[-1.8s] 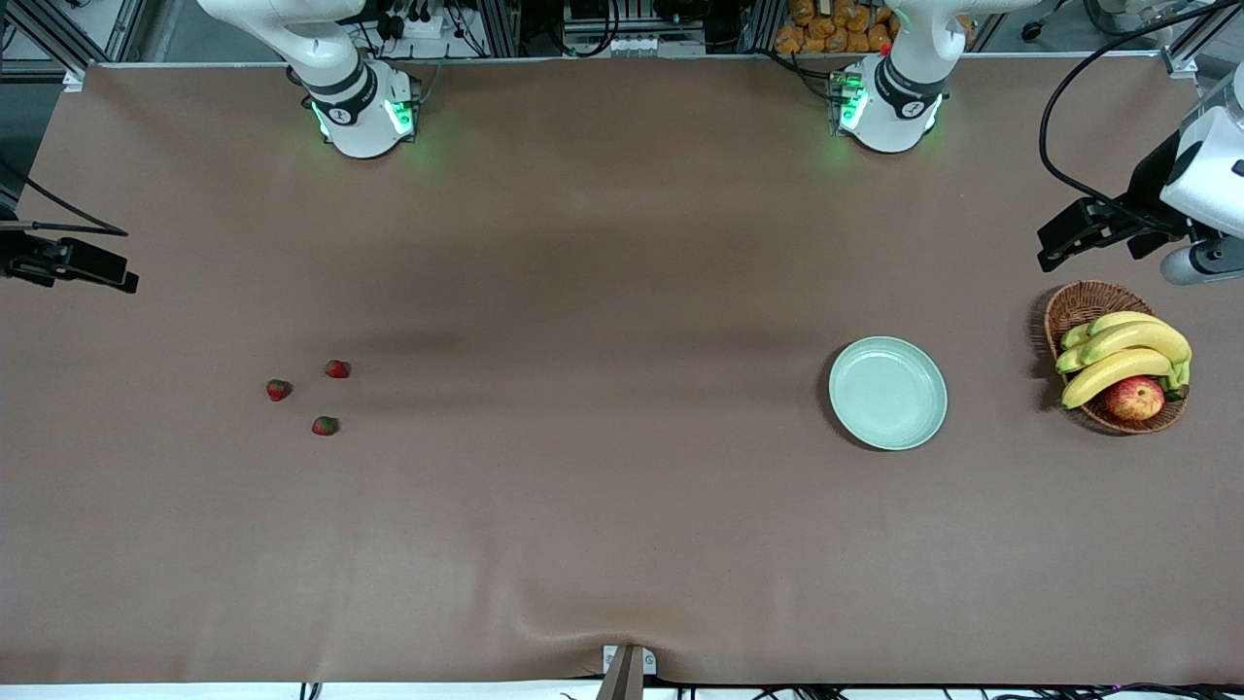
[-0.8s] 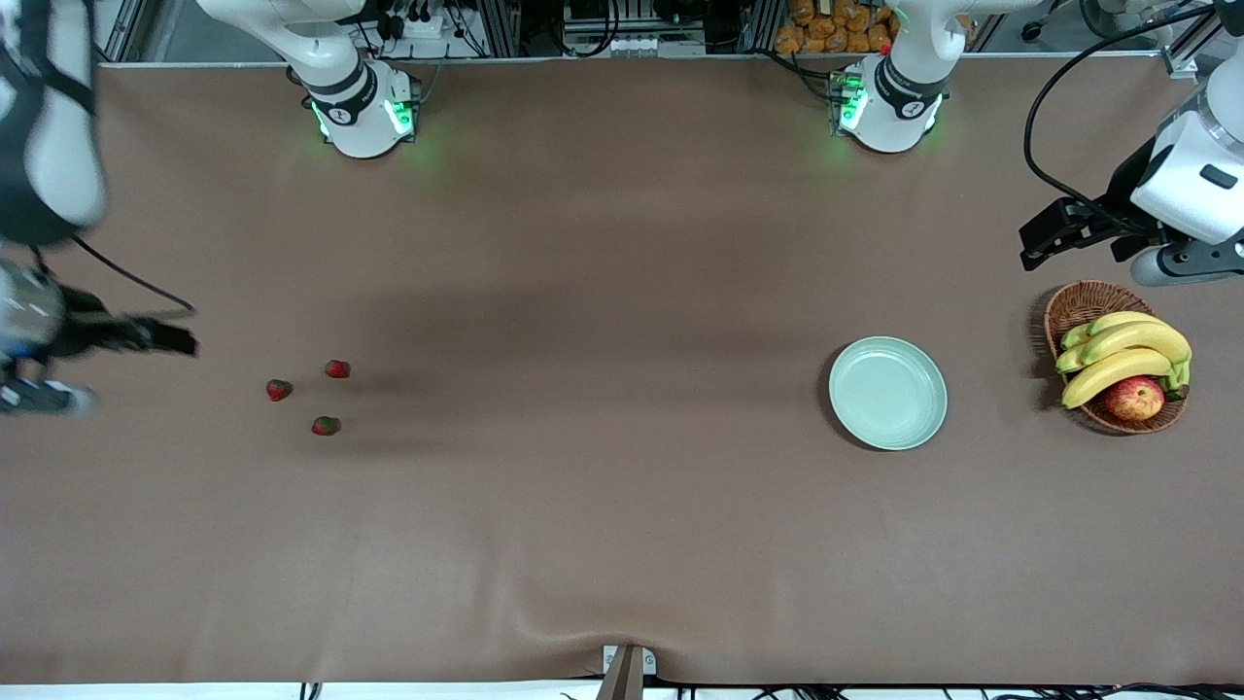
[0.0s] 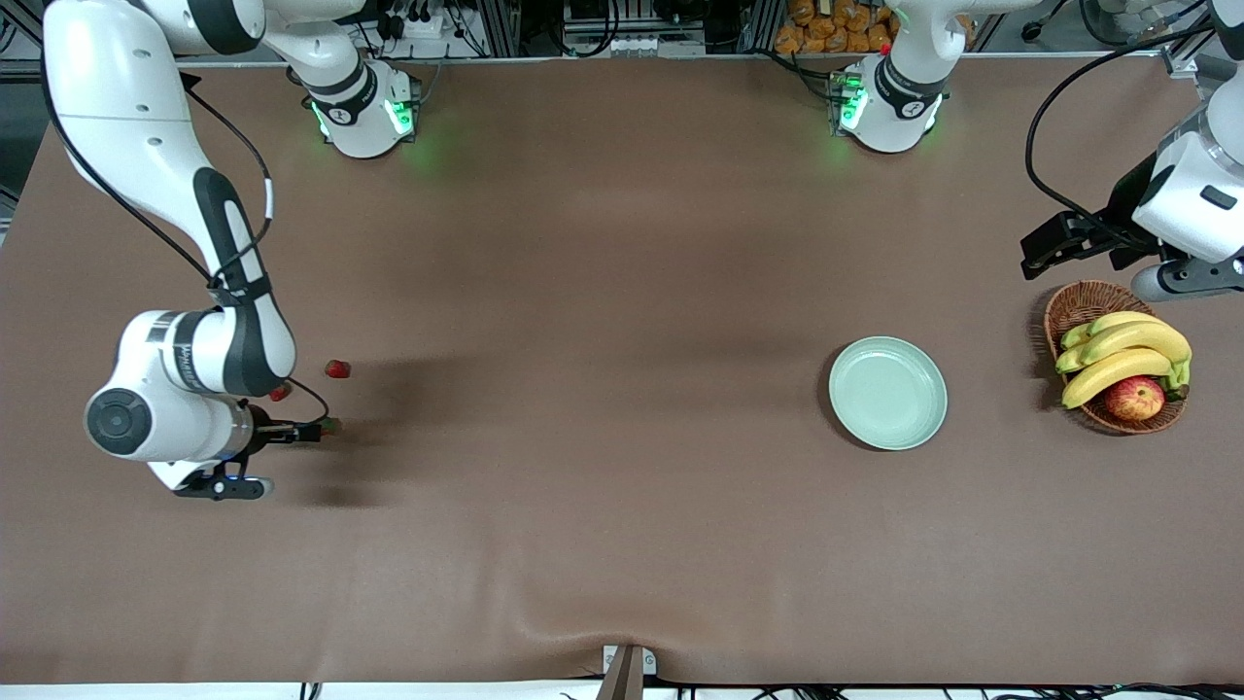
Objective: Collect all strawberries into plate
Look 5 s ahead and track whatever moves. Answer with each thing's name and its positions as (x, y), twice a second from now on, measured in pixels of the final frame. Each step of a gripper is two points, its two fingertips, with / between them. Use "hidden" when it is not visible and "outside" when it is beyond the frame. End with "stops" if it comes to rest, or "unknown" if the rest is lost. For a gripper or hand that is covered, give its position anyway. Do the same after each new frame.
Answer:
red strawberry: (325, 426) (325, 426) (325, 426) (347, 440) (459, 422) (608, 375) hidden hidden hidden hidden hidden
robot's left gripper: (1027, 274)/(1108, 264) (1026, 269)/(1107, 258) (1012, 279)/(1091, 270) (1008, 282)/(1086, 273) (986, 307)/(1060, 299) (904, 351)/(969, 349) (811, 367)/(868, 372) (755, 370)/(809, 376) (734, 370)/(787, 378) (669, 369)/(715, 377) (661, 373)/(699, 379)
robot's right gripper: (261, 431)/(314, 433) (289, 420)/(336, 422) (312, 419)/(339, 420) (330, 432)/(347, 432) (464, 420)/(481, 421) (617, 364)/(631, 369) (670, 357)/(684, 362) (685, 364)/(704, 370) (650, 379)/(686, 394) (499, 395)/(536, 415) (332, 379)/(382, 391)

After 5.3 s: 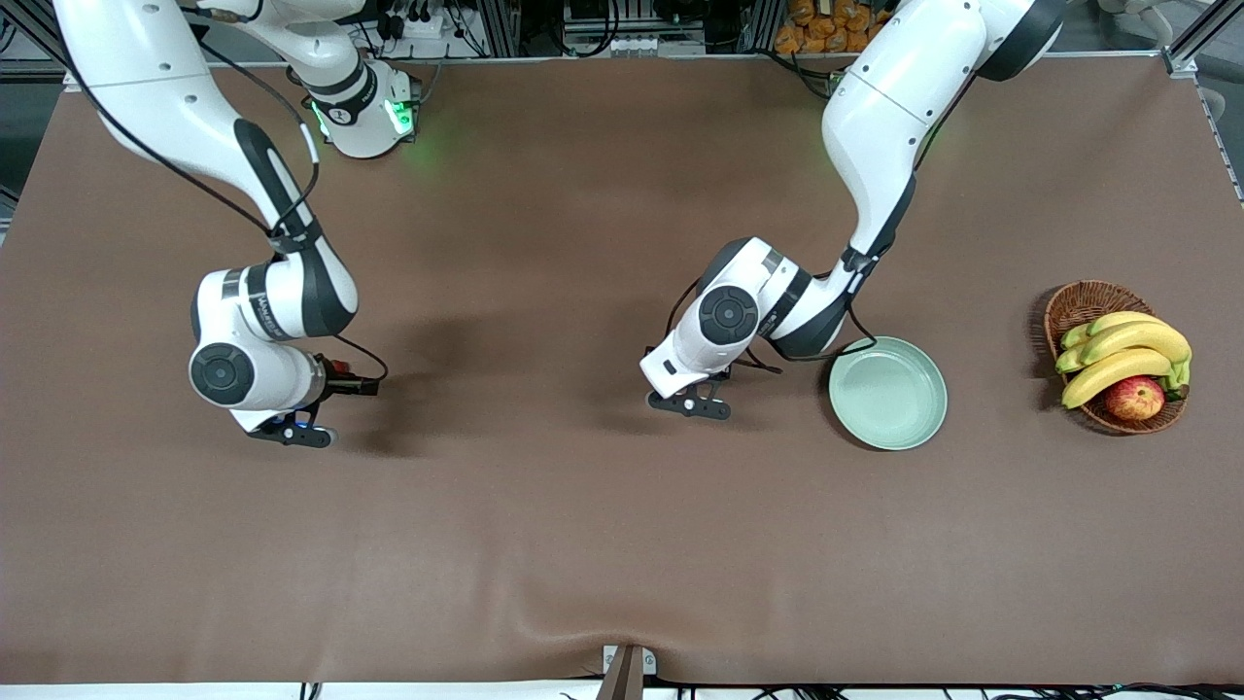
red strawberry: (336, 369) (336, 369) hidden hidden hidden hidden (667, 397) hidden hidden hidden hidden
robot's left gripper: (662, 372)/(689, 377) (674, 383)/(691, 385) (787, 390)/(805, 394) (882, 399)/(899, 404) (853, 393)/(898, 409) (754, 371)/(808, 375) (693, 367)/(745, 368) (643, 384)/(688, 388) (643, 397)/(680, 402) (654, 401)/(670, 403) (712, 395)/(730, 396)
robot's right gripper: (316, 377)/(367, 384) (307, 370)/(350, 374) (325, 370)/(344, 370) (418, 385)/(435, 386) (597, 374)/(612, 377) (650, 387)/(665, 392) (595, 404)/(626, 419) (434, 404)/(468, 419) (273, 396)/(322, 398) (239, 394)/(289, 391) (258, 386)/(288, 384)

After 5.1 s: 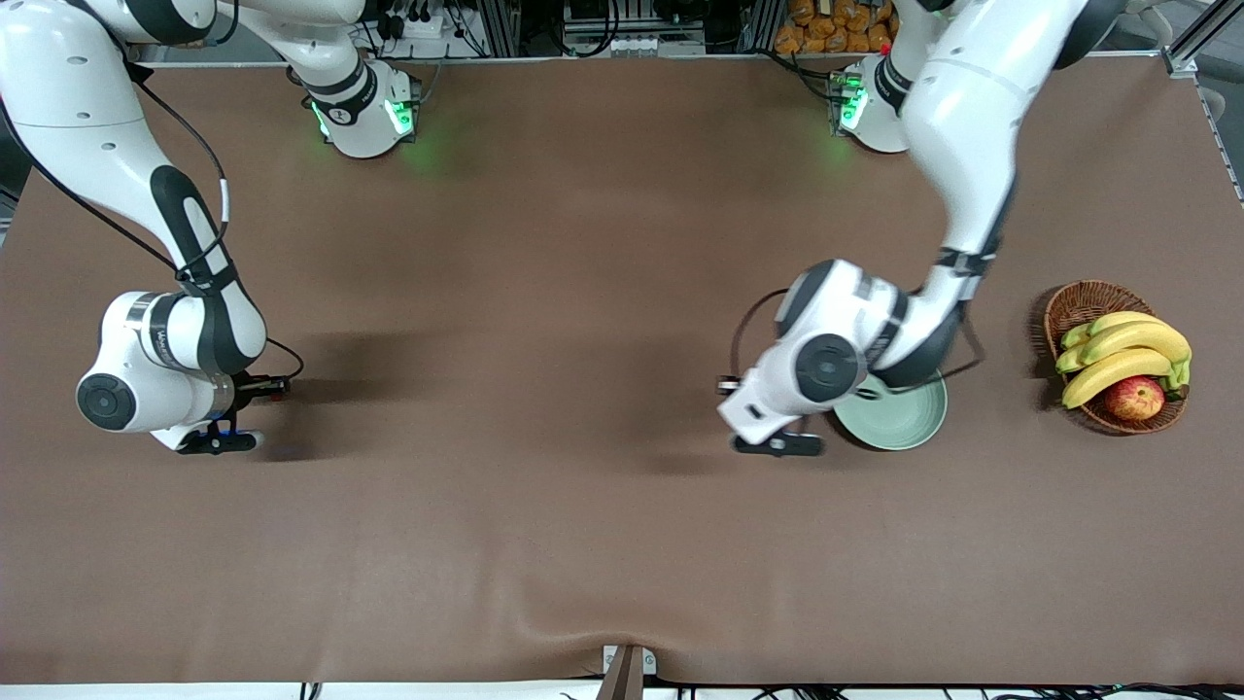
robot's left gripper: (737, 393)/(755, 393) (855, 399)/(874, 401) (864, 398)/(902, 401) (782, 381)/(837, 384) (702, 365)/(756, 365) (636, 392)/(687, 398) (625, 395)/(674, 408) (627, 395)/(667, 407) (633, 398)/(660, 406) (642, 409)/(658, 413) (750, 413)/(767, 417)
robot's right gripper: (263, 383)/(286, 382) (335, 399)/(350, 399) (560, 371)/(573, 377) (643, 384)/(654, 390) (628, 395)/(653, 409) (525, 411)/(556, 436) (286, 407)/(331, 423) (149, 326)/(214, 333) (12, 274)/(87, 278) (42, 263)/(115, 265) (86, 259)/(159, 260)

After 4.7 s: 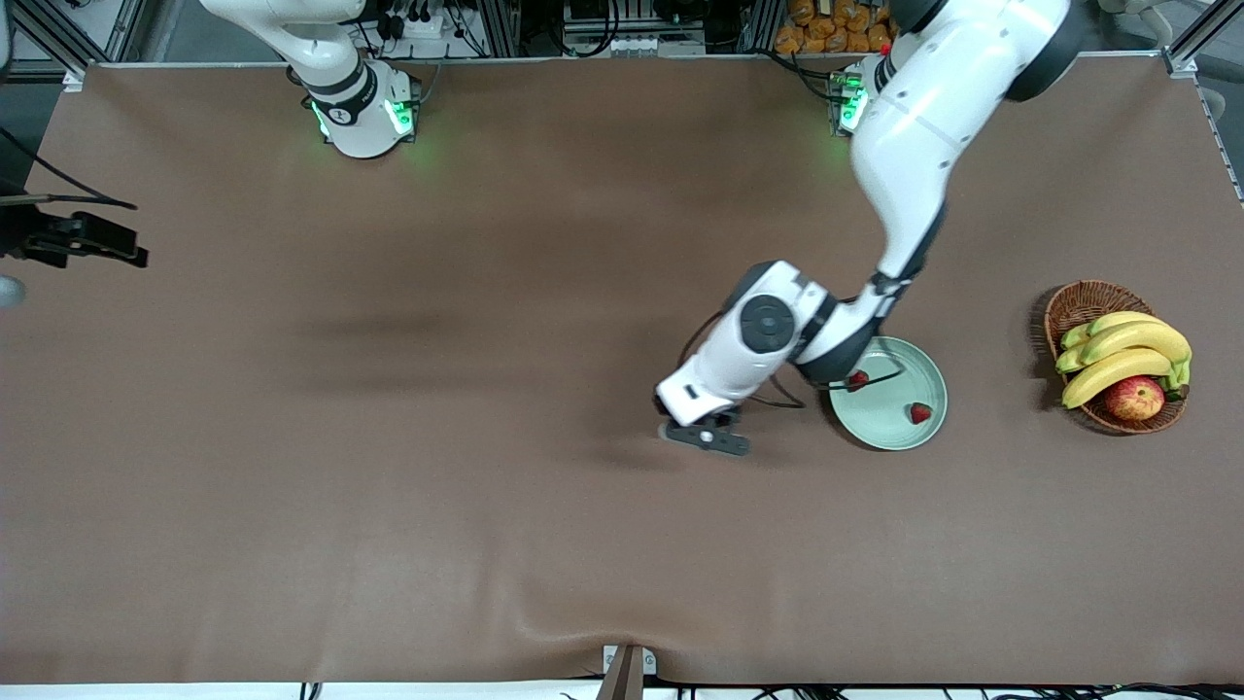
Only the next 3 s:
robot's left gripper: (671, 421)/(688, 425) (822, 410)/(840, 414) (877, 409)/(895, 414) (866, 404)/(902, 413) (934, 379)/(1000, 390) (1000, 315)/(1083, 325) (1011, 281)/(1096, 291)

